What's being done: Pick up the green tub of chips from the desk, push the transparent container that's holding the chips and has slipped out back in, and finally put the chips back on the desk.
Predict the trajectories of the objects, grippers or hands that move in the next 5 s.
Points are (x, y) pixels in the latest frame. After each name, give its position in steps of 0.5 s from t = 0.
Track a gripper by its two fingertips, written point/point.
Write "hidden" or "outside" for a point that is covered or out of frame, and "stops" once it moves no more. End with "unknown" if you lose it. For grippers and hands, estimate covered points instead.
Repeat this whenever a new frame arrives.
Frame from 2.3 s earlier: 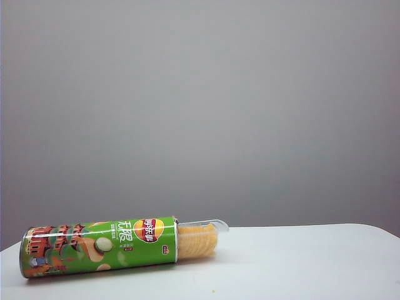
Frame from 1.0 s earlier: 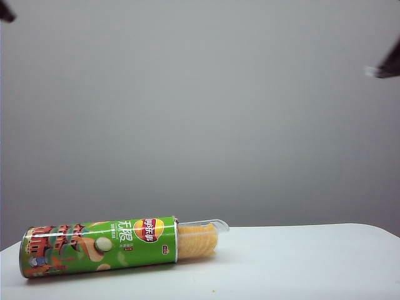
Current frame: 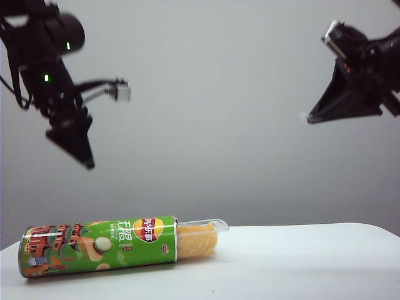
green tub of chips: (99, 247) (99, 247) (99, 247) (100, 245) (104, 243) (134, 199) (158, 167) (171, 153) (176, 151) (181, 149) (197, 146)
transparent container of chips: (148, 244) (148, 244) (148, 244) (148, 243) (150, 241) (181, 197) (209, 164) (223, 149) (227, 147) (223, 146) (207, 144)
robot's left gripper: (90, 156)/(92, 167) (77, 201)/(71, 214) (80, 226)/(75, 242) (89, 243)/(84, 262) (93, 246)/(89, 260) (121, 207)/(118, 221) (155, 158)/(151, 172) (161, 157)/(157, 172) (164, 154)/(161, 168) (168, 152)/(166, 166) (192, 146)/(192, 159)
robot's right gripper: (305, 118)/(307, 119) (290, 156)/(292, 157) (287, 152)/(288, 154) (287, 156)/(288, 157) (287, 157)/(288, 158) (309, 123)/(318, 137) (302, 111)/(309, 137) (294, 113)/(299, 133) (295, 119)/(298, 128) (293, 123)/(293, 126) (264, 123)/(265, 126)

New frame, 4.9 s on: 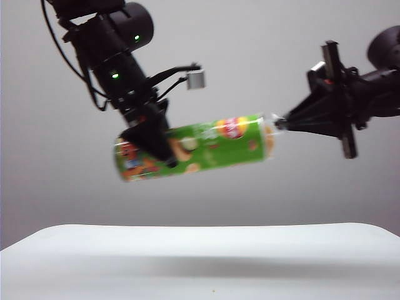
green tub of chips: (191, 148) (200, 146) (179, 154) (155, 189) (153, 241) (158, 248) stops
transparent container of chips: (206, 146) (203, 146) (183, 153) (159, 189) (157, 241) (161, 248) stops
robot's left gripper: (180, 150)/(179, 164) (191, 149)/(192, 162) (156, 159)/(156, 171) (144, 180)/(144, 191) (141, 252)/(139, 266) (141, 250)/(142, 271) (121, 160)/(121, 172) (32, 113)/(41, 120) outside/(13, 90) outside/(5, 76) outside
robot's right gripper: (272, 125)/(272, 127) (259, 129)/(260, 132) (283, 118)/(290, 142) (291, 130)/(293, 137) (291, 131)/(293, 138) (292, 134)/(294, 141) (299, 141)/(300, 144) (336, 126)/(338, 127) outside outside outside

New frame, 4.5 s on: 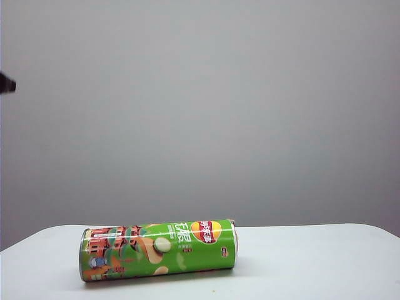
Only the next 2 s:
robot's left gripper: outside/(5, 77) outside outside outside outside

